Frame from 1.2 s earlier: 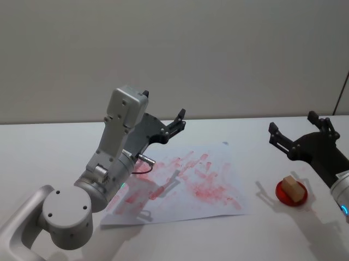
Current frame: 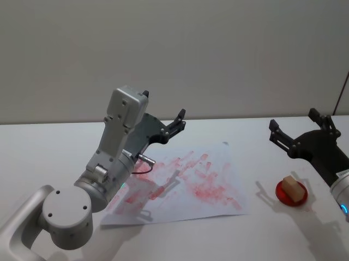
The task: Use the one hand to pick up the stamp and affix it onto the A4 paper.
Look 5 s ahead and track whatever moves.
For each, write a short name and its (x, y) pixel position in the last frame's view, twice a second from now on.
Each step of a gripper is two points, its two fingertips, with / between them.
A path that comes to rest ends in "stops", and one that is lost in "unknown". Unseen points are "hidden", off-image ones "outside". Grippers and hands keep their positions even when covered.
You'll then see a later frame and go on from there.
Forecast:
wooden block stamp: (293, 189) (293, 189) (293, 189) (293, 189) (293, 189) (293, 189) (293, 189) (293, 189) (290, 189) (281, 181) (262, 162)
robot's right gripper: (272, 125)/(309, 113) (271, 124)/(308, 113) (276, 139)/(314, 130) (292, 165)/(331, 160) (288, 176)/(325, 170) (277, 187)/(311, 180) (273, 194)/(307, 186) (277, 194)/(300, 188) (285, 193)/(293, 191) (283, 186)/(290, 184) (262, 166)/(269, 163)

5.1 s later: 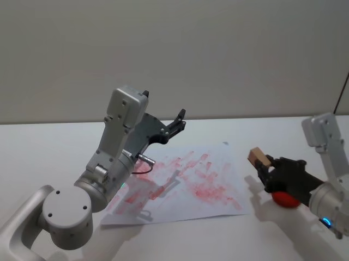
wooden block stamp: (260, 159) (227, 156) (202, 165) (191, 180) (190, 185) (198, 169) (222, 162) (254, 166) (286, 170) (283, 173) (282, 178)
robot's right gripper: (258, 164)/(265, 161) (226, 157)/(232, 153) (200, 167)/(206, 163) (191, 188)/(196, 184) (190, 191)/(194, 187) (196, 174)/(201, 169) (218, 157)/(224, 152) (257, 170)/(264, 167) (284, 175)/(291, 172) (281, 178)/(288, 175) (280, 182)/(287, 180)

